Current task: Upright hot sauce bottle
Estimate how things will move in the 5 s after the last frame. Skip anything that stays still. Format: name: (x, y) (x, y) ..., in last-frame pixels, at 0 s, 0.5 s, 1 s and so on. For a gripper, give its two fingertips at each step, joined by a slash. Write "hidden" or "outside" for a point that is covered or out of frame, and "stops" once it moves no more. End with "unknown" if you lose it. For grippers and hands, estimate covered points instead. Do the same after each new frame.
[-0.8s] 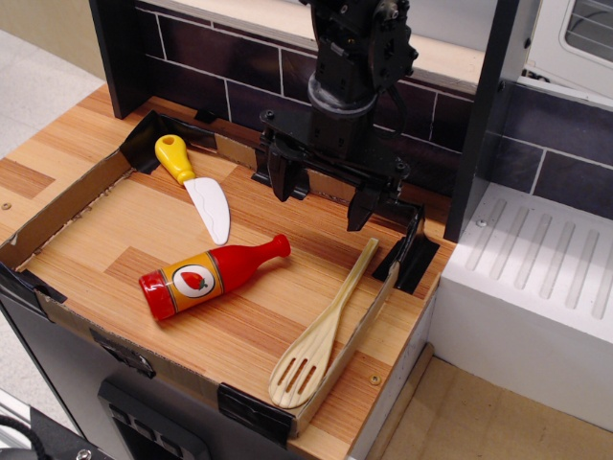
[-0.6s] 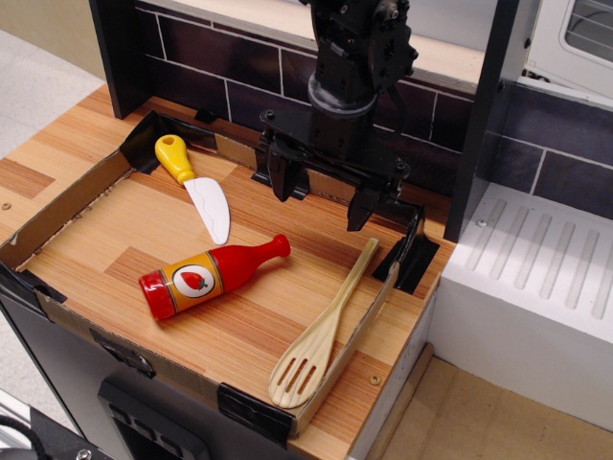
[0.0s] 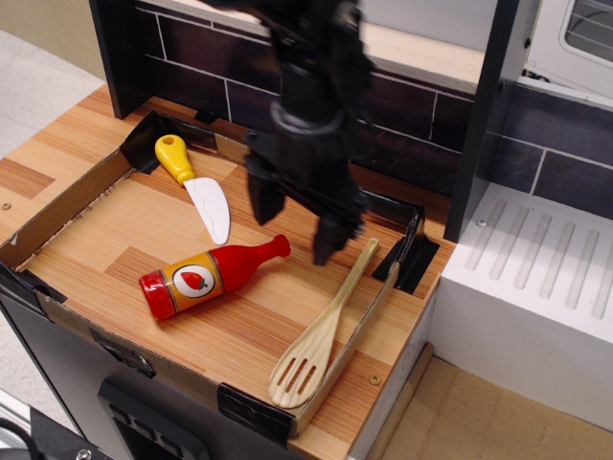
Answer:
red hot sauce bottle: (211, 277) (211, 277) (212, 279) (213, 280) (215, 282) (224, 243) (266, 199) (298, 164) (302, 163) (300, 176) (298, 190)
black robot gripper: (262, 223)/(320, 264) (250, 226)/(296, 267) (256, 234)/(292, 267) (262, 243)/(287, 268) (267, 251)/(283, 268) (281, 206)/(296, 222) (312, 146)/(328, 162) (341, 87)/(356, 102) (334, 85)/(350, 102) (318, 103)/(336, 121) (308, 118)/(326, 135)

